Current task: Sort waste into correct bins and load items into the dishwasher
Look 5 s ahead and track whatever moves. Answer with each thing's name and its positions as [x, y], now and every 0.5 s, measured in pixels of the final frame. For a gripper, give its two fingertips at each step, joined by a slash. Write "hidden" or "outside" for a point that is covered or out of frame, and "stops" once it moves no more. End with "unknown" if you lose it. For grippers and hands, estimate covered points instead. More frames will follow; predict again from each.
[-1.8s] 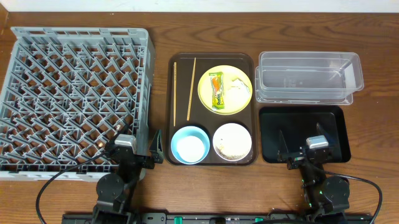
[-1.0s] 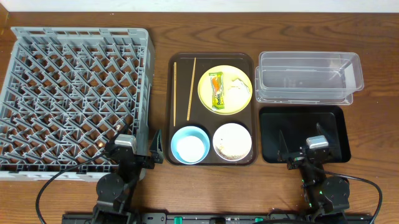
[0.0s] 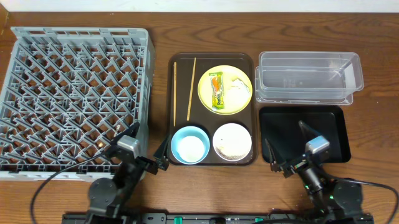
white cup: [191, 148] [191, 148] [191, 148] [191, 145] [192, 131] [200, 113] [201, 110] [192, 118] [183, 119] [184, 119] [152, 135]
robot's left gripper: [139, 123]/[169, 135] [140, 103]/[172, 110] [145, 116]/[176, 119] [109, 134]/[141, 123] [99, 149]/[131, 136] [136, 118]/[162, 114] [175, 109]/[180, 114] [181, 117]/[182, 126] [181, 118]/[182, 127] [180, 119]/[183, 126] [141, 142]/[160, 136]
robot's right gripper: [267, 140]/[297, 123] [255, 118]/[281, 107] [224, 104]/[246, 100] [194, 138]/[213, 131] [200, 141]/[200, 141] [215, 92]/[215, 92] [210, 107]/[210, 107] [193, 106]/[193, 106] [188, 105]/[188, 105] [188, 105]/[188, 103] [204, 105]/[219, 86]

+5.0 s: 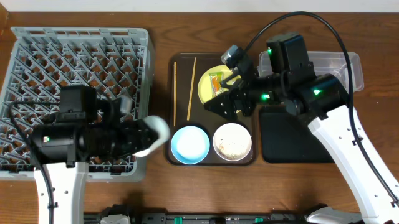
white cup: [152, 135] [110, 159] [117, 161] [121, 160] stops
green snack wrapper: [217, 90] [217, 90] [217, 90] [217, 90] [217, 90] [220, 91] [258, 79] [276, 77] [280, 78] [282, 80] [284, 82]
robot's left gripper: [141, 142]/[160, 136] [96, 162]/[118, 150] [106, 166]/[127, 152] [108, 164]/[135, 143] [114, 138]/[146, 129] stops
robot's right gripper: [204, 105]/[219, 86] [205, 129]/[225, 110] [201, 134]/[221, 114] [202, 133]/[222, 113] [207, 93]/[228, 89] [218, 95]/[219, 94] [249, 64]/[249, 64] [266, 69]/[287, 70] [244, 79]/[244, 79] [280, 68]/[280, 68] [275, 71]/[275, 71]

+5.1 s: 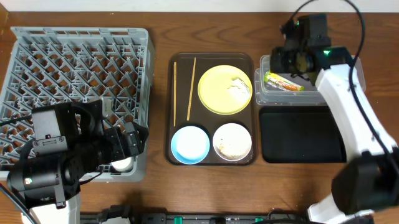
crumpled white tissue: [238, 90] hidden hidden [305, 88] [310, 86] stops
pinkish white bowl: [232, 142] [232, 142] [232, 142] [232, 142] [232, 142] [233, 141] [237, 135] [250, 122] [274, 124] [286, 126] [287, 125]
robot's right gripper: [269, 60]/[271, 60] [227, 88]/[245, 83] [235, 92]/[235, 92] [294, 61]/[307, 63] [248, 86]/[264, 86] [210, 140]/[219, 137] [217, 141]/[217, 141] [229, 123]/[229, 123] [271, 120]/[271, 120] [291, 123]/[291, 123] [292, 123]/[292, 123]

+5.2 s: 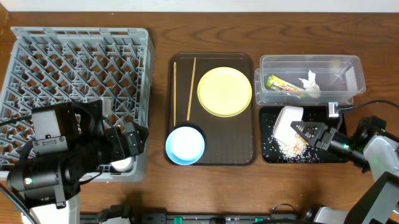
pinkish white bowl: [287, 125] [286, 125] [268, 127] [239, 130] hidden hidden hidden [237, 131] stops
robot's left gripper: [115, 138]/[146, 131] [115, 138]/[146, 131] [115, 138]/[146, 131] [115, 138]/[146, 131] [115, 138]/[146, 131] [115, 138]/[146, 131] [115, 138]/[146, 131] [115, 138]/[146, 131] [115, 138]/[146, 131] [115, 138]/[146, 131] [118, 124]/[148, 118]
robot's right gripper: [292, 124]/[292, 124] [291, 121]/[291, 121] [261, 128]/[261, 128] [223, 138]/[224, 138] [204, 138]/[226, 126] [224, 127]/[257, 109] [271, 115]/[310, 101] [284, 131]/[319, 125] [278, 131]/[311, 125] stops

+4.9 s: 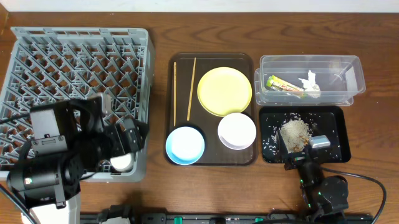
wooden chopstick: [175, 94] [175, 94] [175, 94] [176, 94] [167, 91] [146, 90] [136, 99] stops
wooden chopstick: [191, 89] [191, 89] [191, 89] [191, 89] [191, 89] [191, 89] [191, 89] [191, 89] [191, 89] [171, 90] [147, 91]
robot's left gripper: [116, 132]/[147, 126] [149, 87]/[178, 88] [168, 91]/[186, 93] [178, 100]/[186, 100] [176, 99]/[177, 99] [133, 90]/[133, 90] [139, 94]/[154, 95] [183, 97]/[193, 99] [185, 102]/[193, 103] [189, 94]/[189, 94] [158, 90]/[159, 90]

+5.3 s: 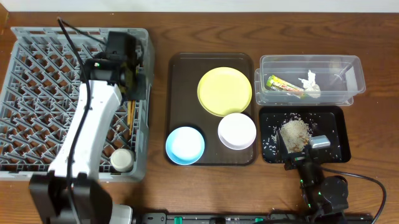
pinkish white bowl: [237, 131] [237, 131] [237, 131] [235, 132] [217, 120] [154, 83] [112, 63] [112, 63] [115, 64] [117, 65] [119, 67]
wooden chopstick: [132, 92] [134, 110] stops
robot's left gripper: [130, 91]/[131, 91] [131, 104]/[147, 104] [181, 112]/[196, 114] [209, 121]/[223, 126] [213, 131]/[214, 131] [126, 76]/[126, 76] [93, 57]/[93, 57] [97, 60]/[98, 61] [97, 60]/[98, 60] [107, 59]/[109, 60] [131, 72]/[147, 81]

